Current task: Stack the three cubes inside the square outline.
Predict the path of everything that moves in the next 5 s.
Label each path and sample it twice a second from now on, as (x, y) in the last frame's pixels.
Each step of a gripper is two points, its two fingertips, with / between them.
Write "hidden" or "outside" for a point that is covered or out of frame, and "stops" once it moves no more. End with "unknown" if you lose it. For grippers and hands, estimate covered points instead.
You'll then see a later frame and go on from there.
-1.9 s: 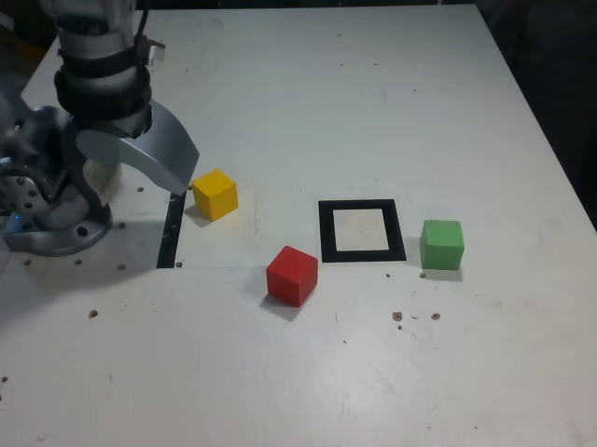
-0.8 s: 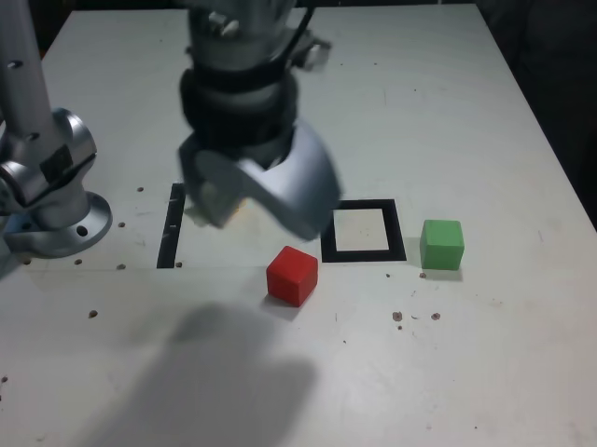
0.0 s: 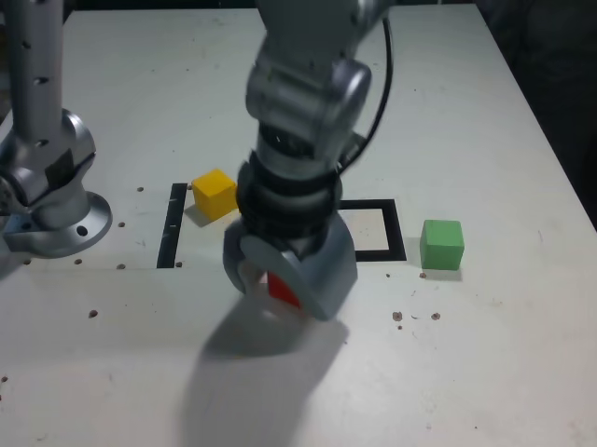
red cube: (292, 277) (297, 276) (295, 274) (309, 259) (342, 217) (353, 213) (358, 219) stops
gripper: (330, 321)/(264, 283) (313, 313)/(267, 287) (291, 290)/(276, 281) (299, 276)/(291, 272) (340, 221)/(329, 220) (347, 230)/(335, 229) (395, 237)/(339, 230) (408, 231)/(333, 220) (359, 162)/(275, 139) (268, 174)/(205, 133) (247, 210)/(191, 173)

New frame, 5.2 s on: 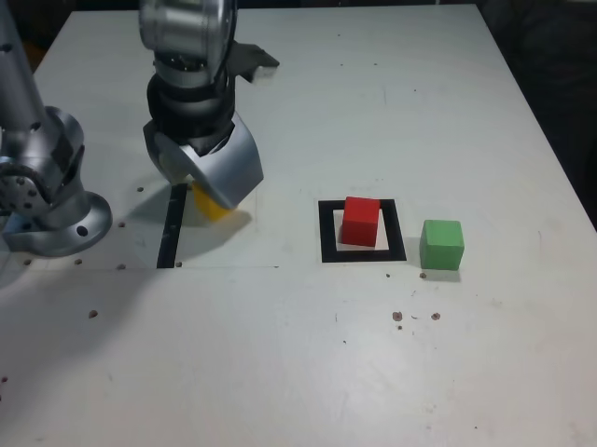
yellow cube: (215, 195) (209, 193) (210, 196) (233, 167) (315, 148) (340, 156) (348, 169) (356, 182) (357, 187) (359, 190) (363, 198)
gripper: (237, 211)/(192, 178) (215, 199)/(193, 182) (211, 195)/(203, 189) (230, 156)/(224, 154) (299, 149)/(293, 147) (366, 155)/(359, 153) (352, 170)/(345, 168) (351, 181)/(342, 178) (356, 188)/(341, 183) (381, 201)/(344, 189) (402, 208)/(340, 188)

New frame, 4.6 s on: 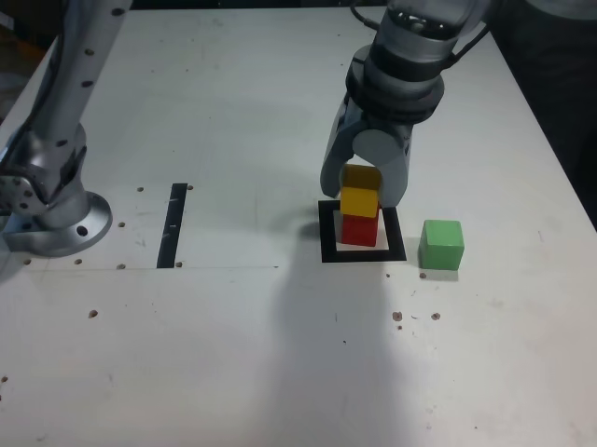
green cube: (441, 245) (441, 245) (441, 245) (441, 245) (441, 245) (442, 246) (444, 248) (432, 229) (400, 176) (373, 132) (361, 156)
gripper: (387, 202)/(343, 188) (402, 208)/(337, 187) (466, 165)/(375, 143) (501, 227)/(410, 200) (476, 251)/(403, 225) (470, 262)/(409, 241) (443, 256)/(418, 248) (446, 259)/(426, 252) (399, 186)/(379, 178) (377, 143)/(356, 137) (365, 170)/(345, 162)

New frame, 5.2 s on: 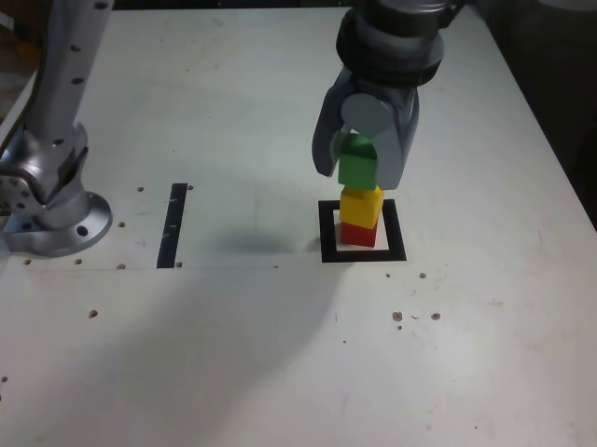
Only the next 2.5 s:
green cube: (359, 162) (360, 172) stops
gripper: (364, 178)/(344, 170) (379, 194)/(343, 179) (420, 206)/(338, 172) (401, 157)/(310, 129) (282, 156)/(195, 131) (188, 200)/(109, 168)

